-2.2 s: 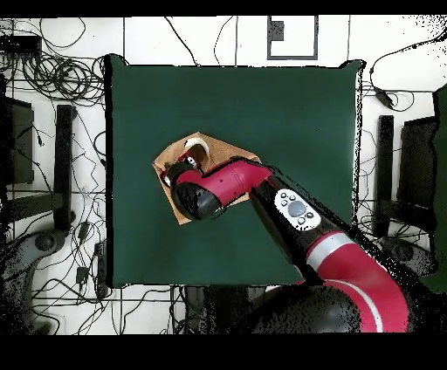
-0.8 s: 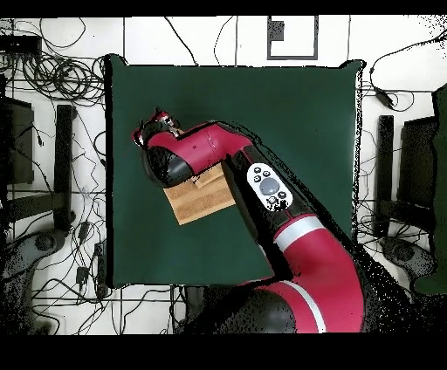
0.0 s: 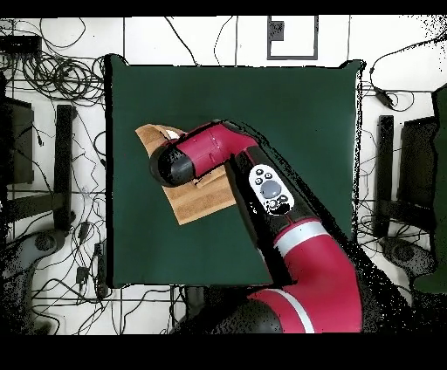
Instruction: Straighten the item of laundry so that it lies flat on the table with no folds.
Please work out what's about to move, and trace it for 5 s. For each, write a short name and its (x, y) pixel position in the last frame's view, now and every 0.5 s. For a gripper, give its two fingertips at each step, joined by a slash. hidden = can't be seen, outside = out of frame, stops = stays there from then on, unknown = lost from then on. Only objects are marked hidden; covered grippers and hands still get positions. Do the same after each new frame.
gripper: (175, 147)/(185, 138) (194, 155)/(205, 146) (205, 159)/(216, 152) (203, 176)/(214, 168) (196, 183)/(206, 175) (190, 181)/(200, 173) (187, 186)/(197, 178) stops

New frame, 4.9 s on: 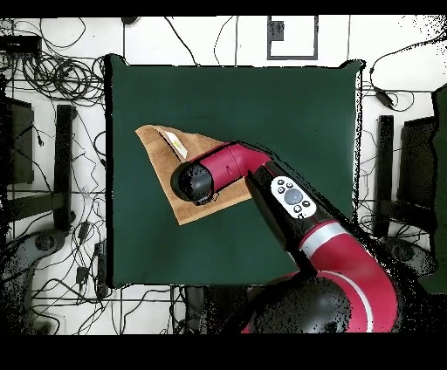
tan towel: (200, 173) (200, 173) (200, 172) (200, 172) (200, 172) (200, 172) (201, 171) (201, 167) (203, 163) stops
gripper: (188, 185)/(198, 177) (189, 185)/(198, 177) (191, 183)/(200, 174) (192, 181)/(201, 172) (196, 176)/(200, 173) (199, 173)/(199, 173) (199, 172)/(199, 172) (206, 153)/(206, 153) (216, 125)/(216, 125) (212, 122)/(223, 114) (208, 118)/(219, 109)

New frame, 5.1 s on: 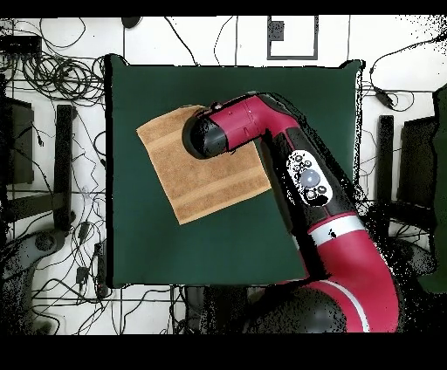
gripper: (207, 117)/(218, 108) (202, 100)/(213, 90) (196, 82)/(207, 70) (198, 84)/(210, 73) (203, 95)/(215, 85) (205, 116)/(217, 106) (203, 128)/(214, 118) (199, 140)/(208, 130) (202, 143)/(211, 132) (208, 134)/(216, 123) (212, 110)/(219, 99)

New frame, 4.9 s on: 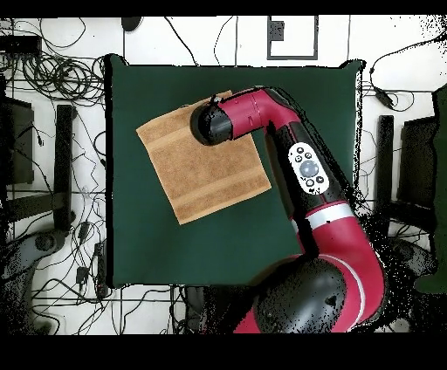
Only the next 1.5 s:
gripper: (211, 114)/(219, 103) (214, 101)/(221, 89) (210, 99)/(218, 88) (204, 95)/(214, 83)

